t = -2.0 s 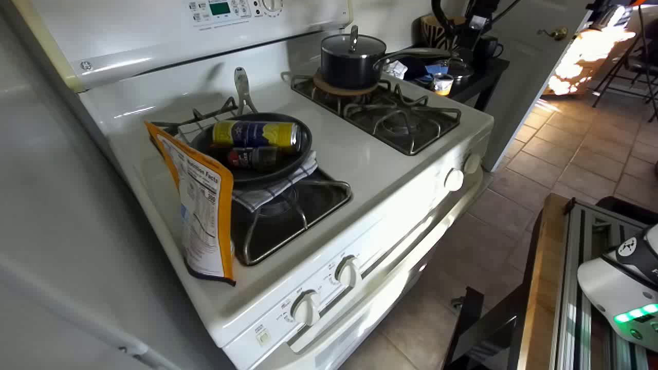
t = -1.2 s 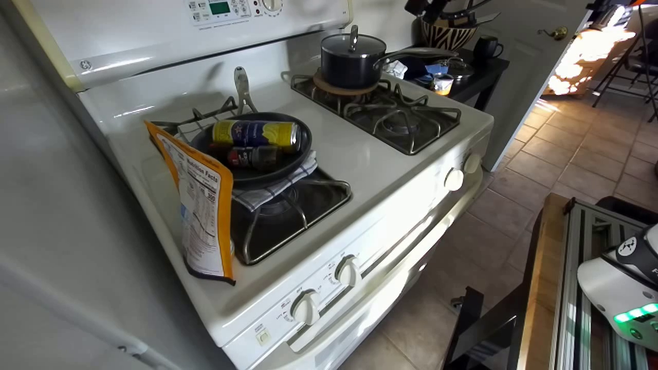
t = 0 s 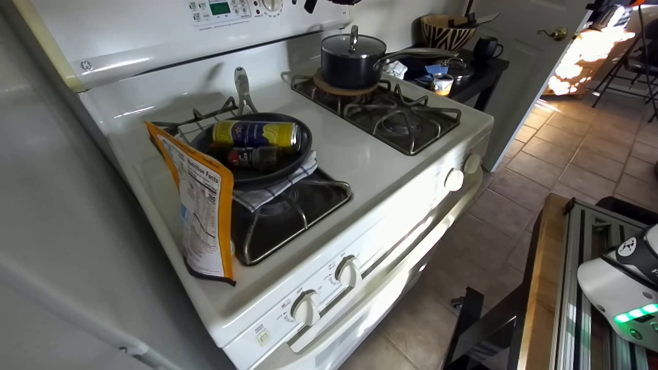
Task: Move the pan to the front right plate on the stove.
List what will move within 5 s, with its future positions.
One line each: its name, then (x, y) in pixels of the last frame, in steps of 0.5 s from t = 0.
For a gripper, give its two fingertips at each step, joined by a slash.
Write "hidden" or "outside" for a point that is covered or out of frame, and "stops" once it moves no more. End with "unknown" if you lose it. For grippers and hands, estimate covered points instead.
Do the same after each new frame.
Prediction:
gripper: (307, 10)/outside (299, 22)/(254, 9) (268, 83)/(220, 78) (269, 98)/(224, 96) (270, 97)/(226, 100) (268, 104)/(225, 109) (268, 117)/(227, 124) (256, 121)/(235, 124) (247, 127)/(245, 127) (241, 125)/(241, 125) (256, 126)/(256, 126)

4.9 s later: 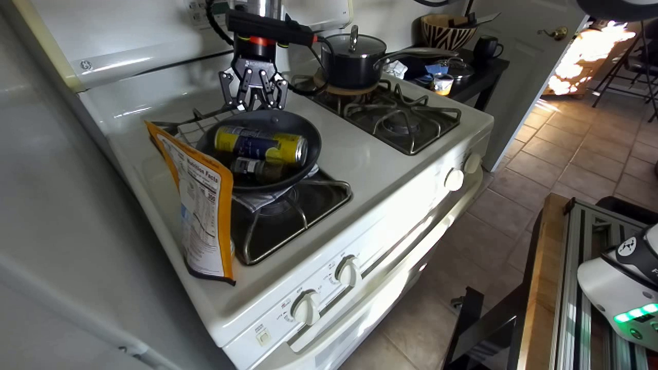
dark frying pan: (259, 147) (259, 148) (260, 146) (260, 146) (255, 147) (237, 145) (209, 143) (183, 141) (181, 144) stops
yellow and blue can: (261, 145) (264, 143) (261, 145) (261, 145) (256, 146) (238, 145) (212, 139) (187, 134) stops
small spice jar: (255, 169) (257, 166) (255, 169) (255, 170) (248, 170) (225, 165) (188, 157) (153, 150) stops
gripper: (255, 125)/(255, 125) (258, 126)/(258, 126) (255, 108)/(254, 108) (255, 108)/(255, 108) (257, 109)/(256, 109) (259, 105)/(259, 105) (250, 91)/(249, 91) (243, 103)/(243, 103) (245, 117)/(244, 117) (246, 118)/(246, 118) (256, 115)/(256, 115)

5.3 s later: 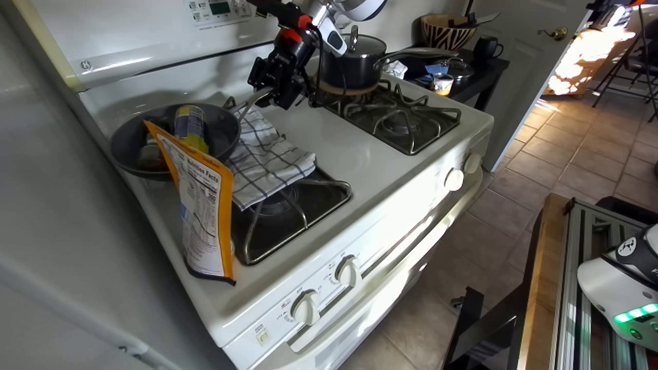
dark frying pan: (179, 139) (176, 128) (182, 120) (210, 120) (215, 122) (224, 119) (247, 110) (262, 111) (273, 109) (283, 104) (289, 98)
yellow and blue can: (191, 132) (186, 122) (190, 116) (214, 119) (228, 119) (237, 116) (255, 107) (261, 108) (274, 105) (286, 101) (294, 95)
small spice jar: (154, 145) (150, 132) (156, 122) (186, 121) (193, 121) (202, 119) (225, 110) (235, 111) (248, 107) (259, 101) (266, 94)
gripper: (258, 113)/(258, 113) (259, 108)/(259, 108) (265, 102)/(264, 102) (290, 108)/(289, 108) (295, 111)/(295, 111) (302, 109)/(302, 109) (321, 100)/(321, 100) (334, 102)/(334, 102) (344, 106)/(344, 106) (355, 102)/(355, 102) (359, 94)/(359, 94)

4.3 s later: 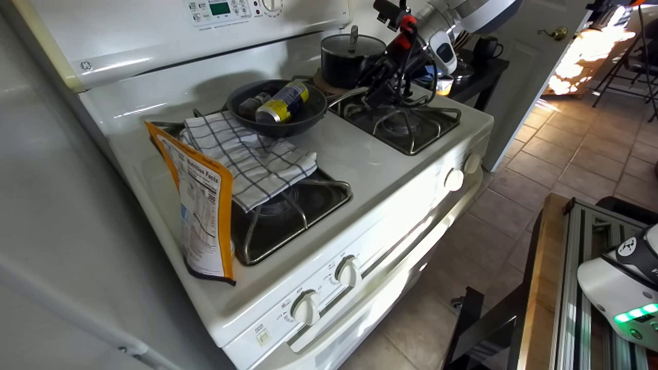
dark frying pan: (280, 107) (286, 101) (292, 95) (301, 99) (310, 111) (313, 114) (313, 114) (319, 115) (322, 116) (327, 121) (331, 119)
yellow and blue can: (282, 104) (290, 98) (299, 92) (305, 96) (310, 107) (311, 110) (311, 110) (317, 112) (321, 114) (325, 117) (329, 117)
small spice jar: (255, 104) (263, 97) (270, 90) (278, 95) (286, 107) (288, 110) (288, 110) (293, 114) (296, 115) (302, 118) (306, 117)
gripper: (351, 107)/(351, 107) (358, 95)/(358, 95) (361, 96)/(361, 96) (366, 111)/(366, 111) (378, 118)/(378, 118) (378, 118)/(378, 118) (378, 118)/(378, 118) (385, 118)/(385, 118) (390, 118)/(390, 118) (393, 121)/(393, 121) (397, 118)/(396, 118)

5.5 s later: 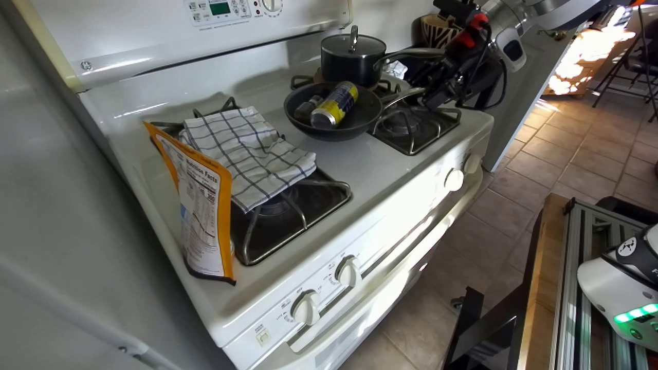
dark frying pan: (337, 109) (367, 101) (386, 98) (396, 95) stops
yellow and blue can: (334, 106) (364, 96) (383, 91) (393, 91) stops
small spice jar: (311, 106) (340, 98) (359, 95) (370, 94) (375, 95) stops
gripper: (404, 108)/(404, 108) (434, 99)/(434, 99) (451, 94)/(451, 94) (462, 93)/(462, 93) (465, 92)/(465, 92) (464, 94)/(464, 94) (458, 96)/(458, 96) (452, 93)/(451, 91) (455, 87)/(448, 74) (458, 85)/(448, 67) (468, 78)/(452, 60)

